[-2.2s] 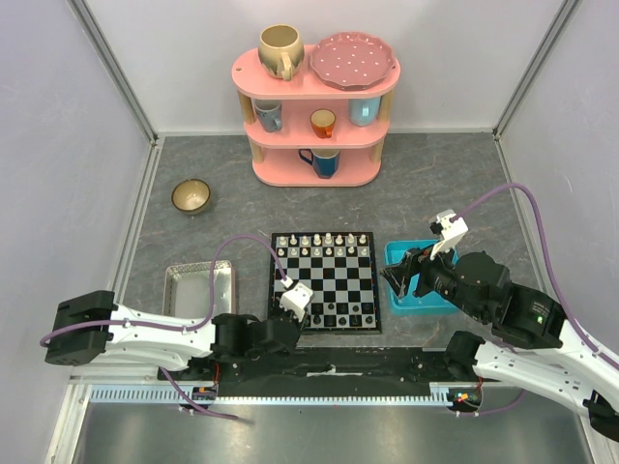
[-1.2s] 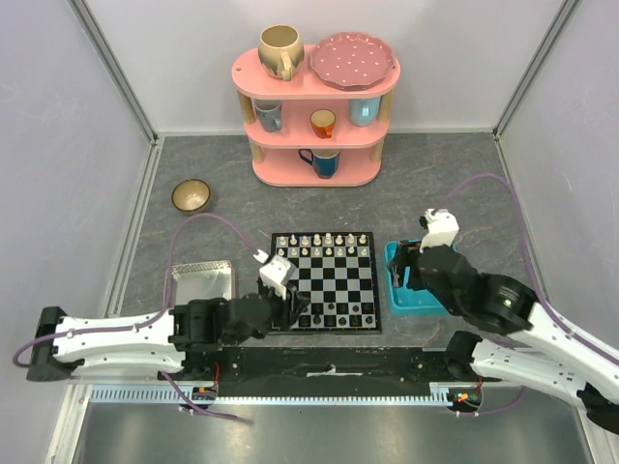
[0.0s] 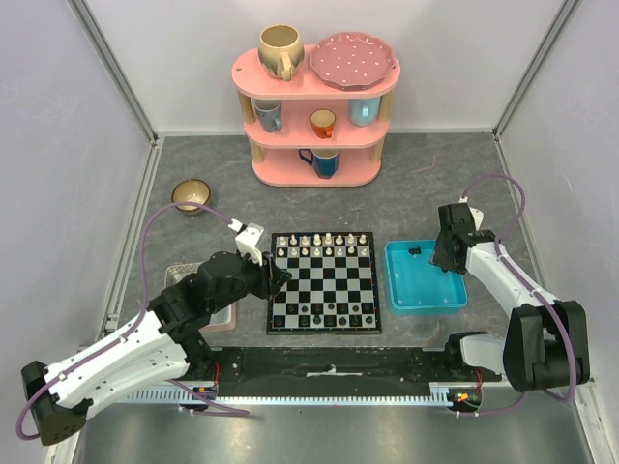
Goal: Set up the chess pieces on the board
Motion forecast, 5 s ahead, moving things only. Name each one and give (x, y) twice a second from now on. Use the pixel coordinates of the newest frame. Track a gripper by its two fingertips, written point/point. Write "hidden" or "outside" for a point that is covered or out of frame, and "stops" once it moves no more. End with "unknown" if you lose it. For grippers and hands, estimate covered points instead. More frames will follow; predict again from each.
robot's left gripper: (282, 270)/(291, 274) (280, 270)/(289, 274) (281, 270)/(290, 274) (281, 270)/(290, 274) (281, 269)/(290, 274) (282, 270)/(291, 274) (268, 259)/(277, 260) (225, 246)/(234, 243) (214, 242)/(225, 238) stops
robot's right gripper: (437, 263)/(451, 269) (441, 263)/(451, 267) (443, 263)/(450, 266) (444, 265)/(450, 267) (446, 265)/(449, 266) (445, 260)/(447, 261) (397, 244)/(400, 245) (321, 268)/(323, 267) (283, 290)/(286, 289) (279, 299)/(281, 298) (276, 303)/(278, 302)

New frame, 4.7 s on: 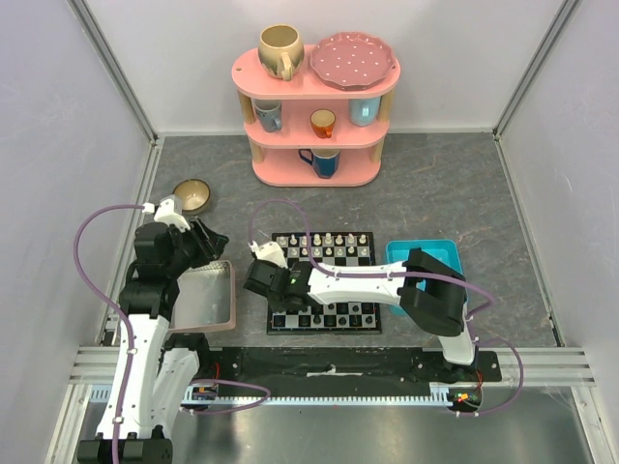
robot's right gripper: (278, 302)/(280, 301) (275, 304)/(277, 303) (277, 305)/(280, 304) (278, 306)/(280, 305) (277, 306)/(279, 305) (275, 307)/(281, 304) (274, 304)/(281, 301) (329, 246)/(338, 246) (415, 255)/(426, 260) (418, 248)/(430, 254) (418, 245)/(427, 250)

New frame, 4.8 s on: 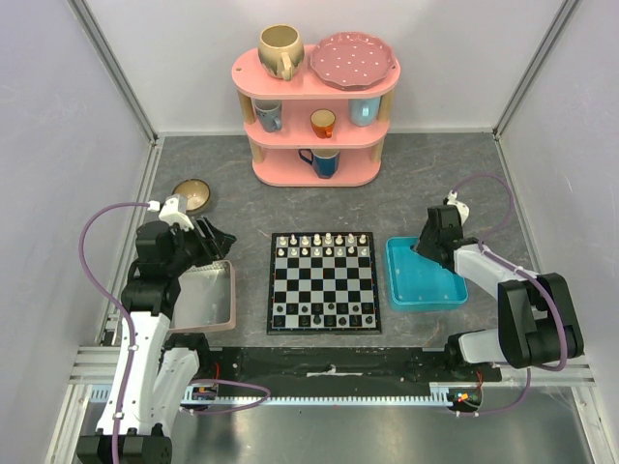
black chess piece: (416, 248) (417, 248) (419, 247) (421, 250) (415, 246) (412, 238) (411, 237) (411, 237) hidden hidden hidden
robot's left gripper: (217, 242)/(234, 238) (218, 242)/(234, 238) (218, 242)/(234, 238) (230, 239)/(244, 238) (294, 240)/(304, 244) (355, 223)/(374, 231) (379, 226)/(399, 233) (392, 230)/(408, 236) (398, 230)/(411, 236) (394, 235)/(408, 240) (386, 240)/(400, 246)
robot's right gripper: (418, 246)/(428, 251) (418, 243)/(422, 245) (422, 250)/(423, 251) (426, 256)/(427, 256) (418, 250)/(418, 250) (418, 242)/(418, 243) (417, 241)/(417, 241) (416, 241)/(416, 241) (414, 240)/(414, 240) (428, 245)/(432, 248) (428, 246)/(439, 251)

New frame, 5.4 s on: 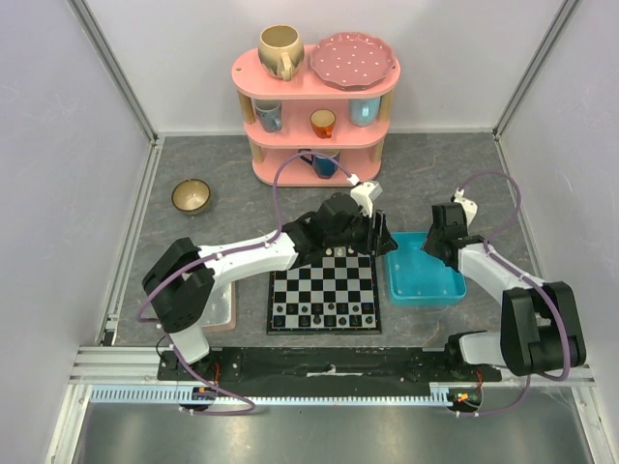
black chess piece: hidden hidden hidden hidden (393, 241) (379, 239) (398, 226) hidden hidden hidden (337, 290)
robot's left gripper: (383, 241)/(397, 246) (379, 238)/(393, 243) (377, 238)/(391, 243) (372, 238)/(386, 243) (345, 223)/(356, 227) (338, 223)/(347, 228) (328, 225)/(338, 228) (320, 219)/(332, 221) (309, 222)/(321, 223) (315, 248)/(323, 252) (328, 269)/(335, 276)
robot's right gripper: (428, 245)/(440, 250) (431, 243)/(442, 249) (434, 244)/(440, 246) (435, 243)/(440, 246) (396, 245)/(401, 245) (377, 248)/(378, 245) (396, 234)/(401, 230) (376, 229)/(382, 226) (334, 295)/(339, 288) stops

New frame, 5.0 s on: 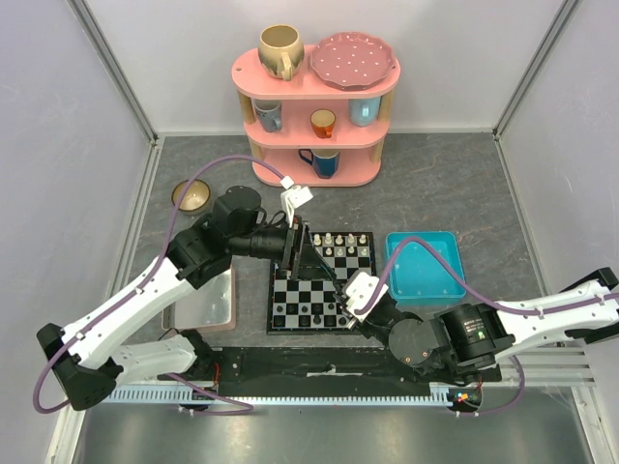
robot's left gripper: (328, 270)/(335, 276) (333, 274)/(339, 280) (335, 275)/(339, 279) (336, 279)/(338, 281) (336, 279)/(338, 282) (336, 280)/(338, 283) (337, 281)/(338, 282) (336, 282)/(337, 283) (336, 282)/(337, 284) (335, 287)/(335, 287) (332, 281)/(332, 281)

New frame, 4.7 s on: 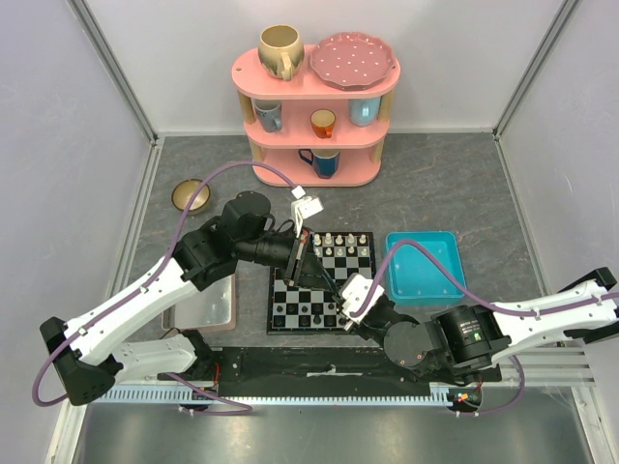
robot's left gripper: (335, 287)/(335, 287) (327, 278)/(327, 278) (302, 278)/(302, 278) (291, 287)/(291, 287) (292, 286)/(292, 286) (289, 289)/(289, 289) (289, 314)/(289, 314) stops
robot's right gripper: (333, 296)/(338, 289) (349, 284)/(363, 269) (364, 269)/(388, 258) (363, 274)/(389, 264) (401, 242)/(429, 244) (390, 257)/(417, 258) (392, 263)/(420, 263) stops

